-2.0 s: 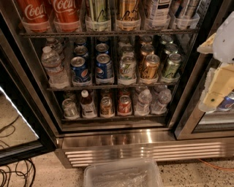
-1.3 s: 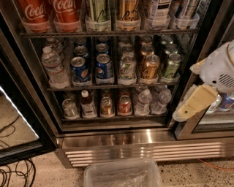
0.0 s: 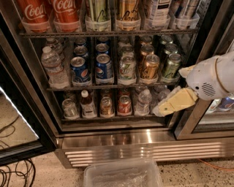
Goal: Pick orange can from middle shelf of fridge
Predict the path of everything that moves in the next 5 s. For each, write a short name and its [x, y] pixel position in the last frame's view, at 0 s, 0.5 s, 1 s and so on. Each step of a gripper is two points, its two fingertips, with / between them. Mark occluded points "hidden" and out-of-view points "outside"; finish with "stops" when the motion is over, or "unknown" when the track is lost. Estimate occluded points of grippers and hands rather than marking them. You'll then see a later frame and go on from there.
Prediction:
robot gripper: [155, 112]/[179, 71] [147, 109]/[174, 73] [138, 105]/[168, 75] [133, 104]/[165, 79] [129, 106]/[166, 87] [126, 102]/[164, 84] [125, 99]/[164, 83] [128, 95]/[167, 85] [129, 91]/[168, 84] [128, 87]/[167, 79] [127, 82]/[165, 74]

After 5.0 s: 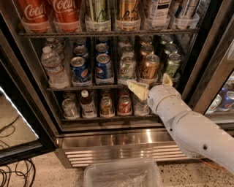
robot gripper: [127, 82]/[165, 74] [134, 79]/[160, 75] [139, 79]/[158, 76] [139, 79]/[158, 77] [139, 76]/[161, 74] [140, 74]/[163, 71] [140, 71]/[164, 69] [141, 68]/[163, 66] [141, 66]/[163, 64] stops

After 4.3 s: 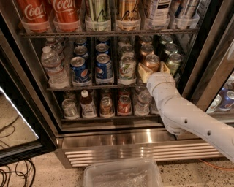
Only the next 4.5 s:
orange can: [150, 67] [151, 67] [151, 67] [153, 64] [154, 61] [156, 59] [154, 60] [151, 61] [149, 65] [146, 70]
robot gripper: [140, 64]/[162, 62] [141, 64]/[161, 64] [141, 65]/[161, 64] [142, 62]/[163, 62] [143, 59]/[164, 59] [145, 56]/[167, 57] [144, 57]/[165, 58] [141, 58]/[162, 59] [139, 61]/[161, 61] [136, 66]/[160, 66]

